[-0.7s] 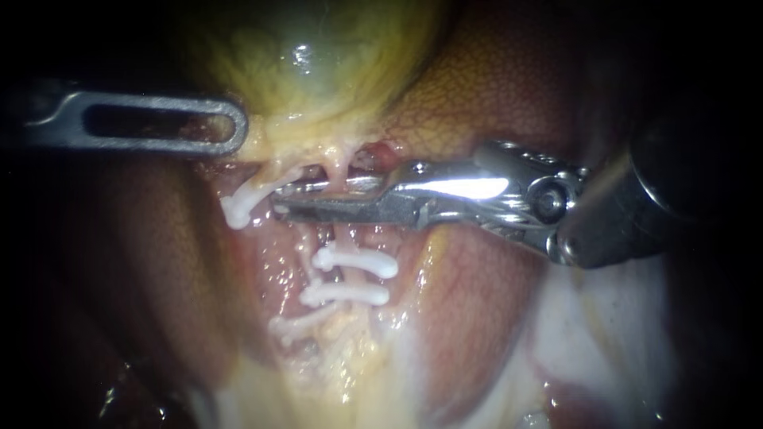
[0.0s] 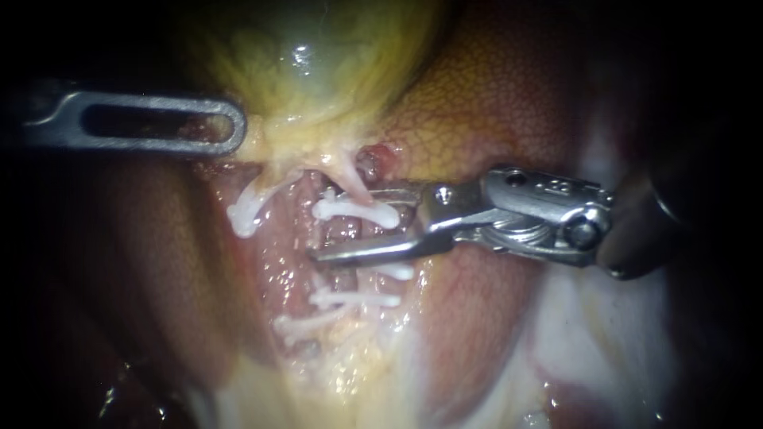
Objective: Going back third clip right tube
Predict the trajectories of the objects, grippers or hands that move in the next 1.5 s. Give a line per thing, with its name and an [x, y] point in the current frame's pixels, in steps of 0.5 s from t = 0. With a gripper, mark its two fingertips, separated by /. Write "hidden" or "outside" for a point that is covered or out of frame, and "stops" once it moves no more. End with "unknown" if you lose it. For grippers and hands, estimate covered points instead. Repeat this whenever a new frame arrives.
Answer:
left gripper: [246, 126]/[241, 132] [243, 125]/[238, 132] [251, 129]/[246, 135] [282, 134]/[276, 140]
right gripper: [325, 194]/[310, 256] [395, 198]/[395, 281] [448, 194]/[451, 283] [474, 195]/[474, 286]

